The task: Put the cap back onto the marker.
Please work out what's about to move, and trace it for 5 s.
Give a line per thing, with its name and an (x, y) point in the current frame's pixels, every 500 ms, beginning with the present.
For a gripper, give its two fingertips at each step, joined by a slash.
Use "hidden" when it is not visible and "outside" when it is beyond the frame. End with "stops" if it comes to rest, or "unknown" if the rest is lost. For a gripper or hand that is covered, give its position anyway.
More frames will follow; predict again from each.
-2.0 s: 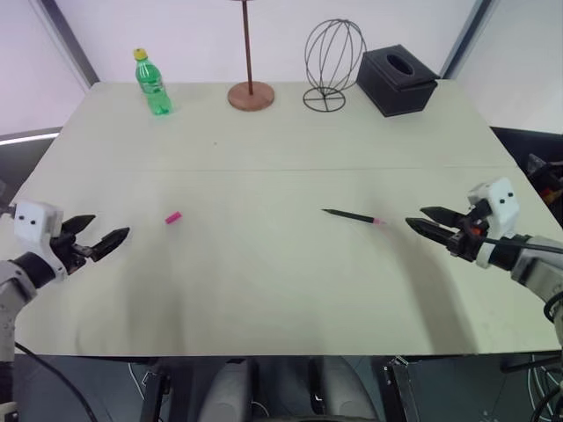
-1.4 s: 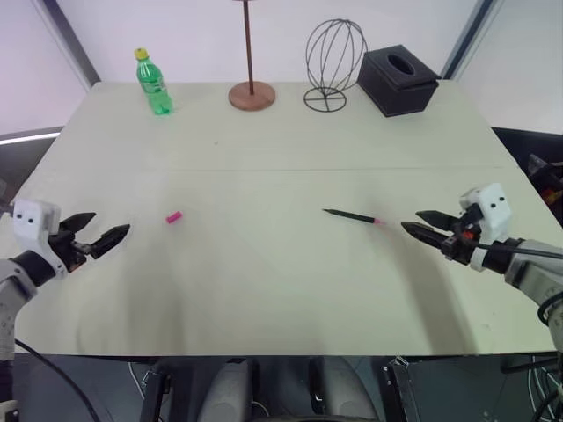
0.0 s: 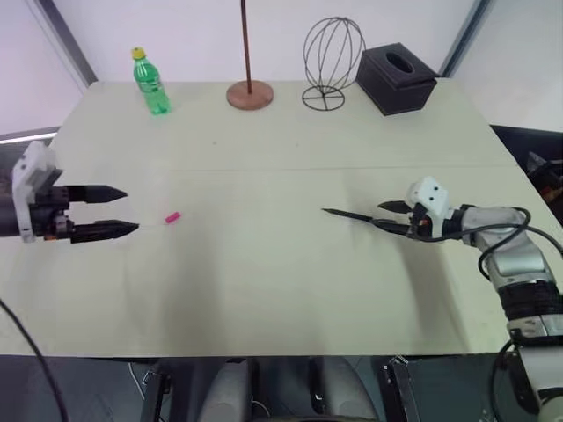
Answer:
black marker with pink end: (353, 215) (349, 215) (346, 213) (346, 213) (339, 202) (322, 197) (313, 205) (309, 207) (312, 204) (318, 197) (329, 184)
pink marker cap: (172, 217) (168, 219) (165, 220) (165, 220) (163, 220) (165, 219) (168, 217) (170, 215) (170, 215) (182, 202) (212, 172)
left gripper: (128, 194)/(140, 226) (160, 185)/(172, 218) (168, 195)/(179, 228) (167, 197)/(179, 228) (140, 197)/(157, 226) (110, 194)/(130, 223) (138, 198)/(157, 224) (161, 205)/(178, 228) (166, 207)/(178, 223) (184, 200)/(186, 205) (214, 169)/(216, 176)
right gripper: (377, 206)/(369, 221) (362, 207)/(355, 222) (347, 206)/(341, 221) (339, 206)/(334, 221) (330, 198)/(328, 207) (312, 193)/(311, 199) (303, 201)/(302, 207) (299, 203)/(298, 209) (302, 200)/(301, 206) (307, 193)/(306, 199) (319, 180)/(318, 185)

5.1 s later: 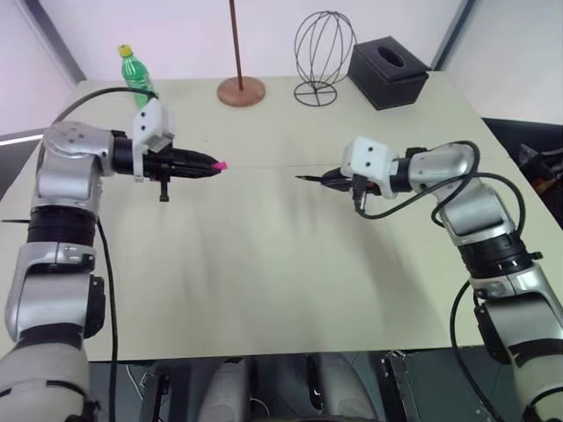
black marker with pink end: (331, 181) (320, 185) (304, 191) (304, 189) (303, 189) (302, 189) (299, 192) (297, 193) (294, 193) (298, 192) (307, 189)
pink marker cap: (218, 166) (245, 187) (263, 192) (259, 189) (259, 186) (262, 186) (265, 189) (268, 191) (266, 191) (270, 187) (281, 181)
left gripper: (220, 163)/(222, 171) (248, 184)/(249, 191) (266, 189)/(266, 196) (262, 186)/(262, 194) (262, 184)/(262, 192) (265, 183)/(265, 191) (268, 185)/(269, 193) (270, 187)/(271, 196) (271, 187)/(272, 196) (261, 192)/(260, 205) (244, 199)/(241, 220)
right gripper: (321, 178)/(320, 183) (310, 181)/(310, 188) (296, 186)/(296, 193) (295, 185)/(295, 192) (294, 185)/(294, 192) (293, 185)/(293, 192) (291, 187)/(291, 194) (290, 190)/(289, 196) (287, 190)/(286, 196) (291, 188)/(290, 194) (301, 185)/(300, 191)

